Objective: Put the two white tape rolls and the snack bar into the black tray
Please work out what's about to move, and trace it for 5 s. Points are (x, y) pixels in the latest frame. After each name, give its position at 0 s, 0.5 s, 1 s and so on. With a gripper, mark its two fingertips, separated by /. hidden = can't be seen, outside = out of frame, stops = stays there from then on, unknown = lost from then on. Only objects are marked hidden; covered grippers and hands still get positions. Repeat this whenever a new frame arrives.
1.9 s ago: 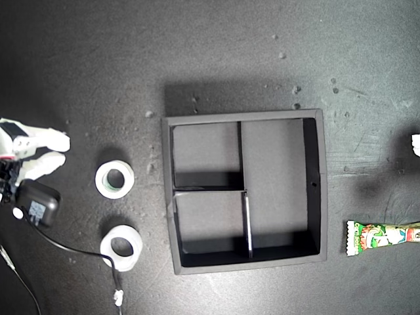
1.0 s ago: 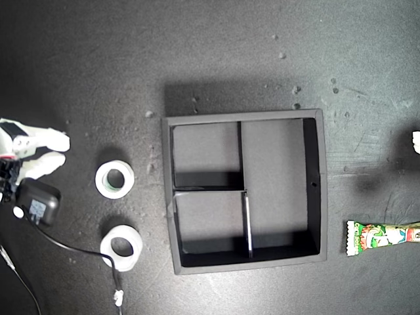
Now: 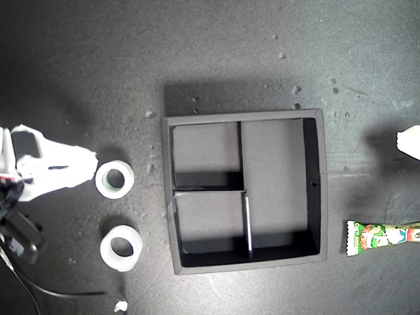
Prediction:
white tape roll with green-printed core: (115, 179) (115, 179) (115, 179) (116, 180) (119, 181) (120, 180) (119, 177) (117, 172) (105, 165) (112, 171) (167, 181)
left gripper: (96, 158)/(94, 170) (106, 147)/(96, 172) (114, 176)/(104, 187) (119, 190)/(112, 195) (126, 189)/(118, 194) (128, 185)/(118, 191) (125, 181)/(117, 189) (120, 173)/(113, 182) (108, 164)/(101, 173) (110, 168)/(104, 180) (169, 180)/(161, 190)
right gripper: (398, 136)/(398, 146) (395, 139)/(394, 151) (393, 147)/(393, 161) (392, 153)/(392, 168) (391, 158)/(392, 174) (390, 163)/(392, 181) (390, 165)/(392, 184) (390, 170)/(392, 190) (391, 174)/(393, 195) outside outside

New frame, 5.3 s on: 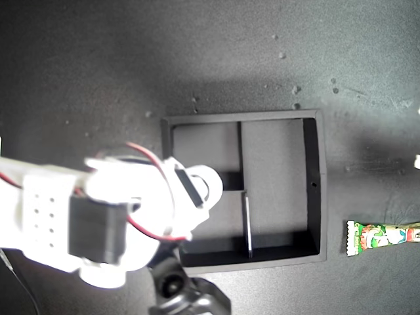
white tape roll with green-printed core: (199, 187) (205, 204) (210, 221) (207, 229) (203, 232) stops
white tape roll: hidden hidden hidden hidden (121, 248) (121, 248) (121, 248) (121, 241) (122, 234) (119, 234) (142, 243)
green wrapped snack bar: (407, 233) (407, 233) (407, 233) (407, 233) (408, 227) (411, 198) (414, 168) (415, 158) (417, 164) (418, 161) (416, 163)
left gripper: (204, 188)/(196, 197) (213, 199)/(199, 212) (221, 210)/(203, 227) (174, 187)/(157, 201) (107, 170)/(94, 179) (110, 205)/(99, 212) (113, 241)/(103, 246) (119, 242)/(109, 250) (125, 230)/(114, 242) (119, 235)/(111, 244) (143, 244)/(134, 252)
right gripper: (419, 112)/(415, 162) (405, 160)/(408, 214) (390, 208)/(400, 265) (392, 213)/(401, 260) (395, 206)/(399, 240) (398, 179)/(398, 207) (402, 152)/(396, 174) (403, 144)/(394, 164) (407, 152)/(398, 171) (411, 148)/(402, 167) (415, 154)/(406, 170)

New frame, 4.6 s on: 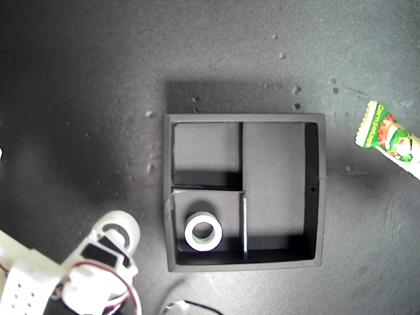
white tape roll: (116, 235) (149, 245) (177, 195) (200, 164) (210, 163) stops
green wrapped snack bar: (418, 157) (415, 165) (413, 177) (376, 175) (320, 174) (306, 185) (292, 183) (279, 179) stops
left gripper: (116, 236)/(108, 245) (150, 245)/(140, 254) (178, 194)/(169, 204) (201, 162)/(191, 172) (218, 154)/(198, 169) (156, 147)/(138, 159) (106, 155)/(94, 168) (72, 165)/(66, 179) (73, 165)/(68, 178) (78, 166)/(74, 179) (71, 163)/(67, 176)
right gripper: (410, 142)/(402, 163) (416, 157)/(407, 172) (407, 172)/(408, 183) (359, 179)/(365, 188) (295, 183)/(302, 190) (274, 202)/(282, 206) outside outside outside (403, 138)/(402, 151) (404, 139)/(403, 151)

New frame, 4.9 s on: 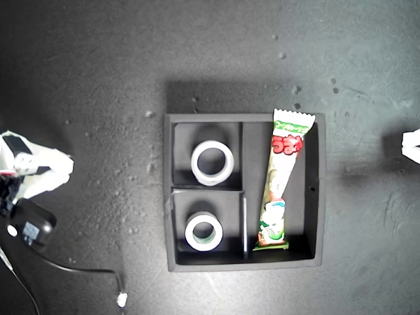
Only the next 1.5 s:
left gripper: (72, 163)/(68, 177) (70, 160)/(66, 174) (68, 156)/(64, 170) (66, 154)/(63, 167)
right gripper: (403, 138)/(402, 151) (407, 140)/(407, 153) (411, 141)/(412, 154) (414, 142)/(415, 156)

